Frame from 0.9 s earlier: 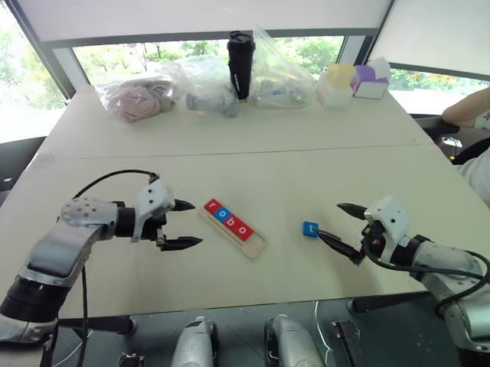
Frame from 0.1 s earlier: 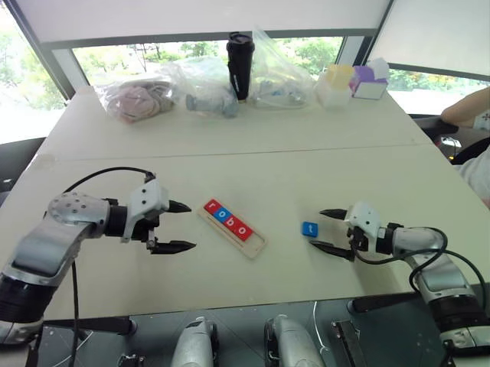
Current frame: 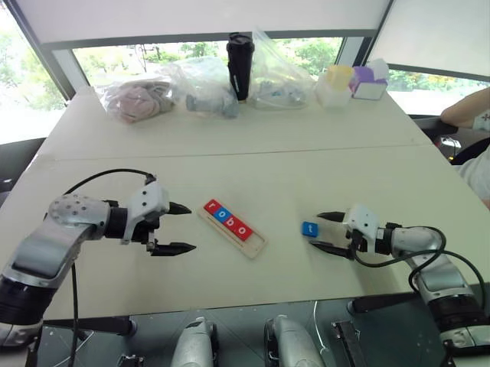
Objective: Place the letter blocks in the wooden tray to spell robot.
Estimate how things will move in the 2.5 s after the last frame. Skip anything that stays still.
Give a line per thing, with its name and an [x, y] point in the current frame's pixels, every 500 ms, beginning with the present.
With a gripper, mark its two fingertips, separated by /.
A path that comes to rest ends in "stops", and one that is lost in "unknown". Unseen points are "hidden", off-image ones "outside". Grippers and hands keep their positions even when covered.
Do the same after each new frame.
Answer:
blue letter t block: [310, 229] [307, 232] [276, 223] [261, 235] [256, 238] [256, 240]
right gripper: [317, 216]/[309, 242] [311, 224]/[308, 242] [282, 218]/[273, 232] [267, 231]/[257, 243] [263, 233]/[252, 245] [267, 230]/[246, 250]

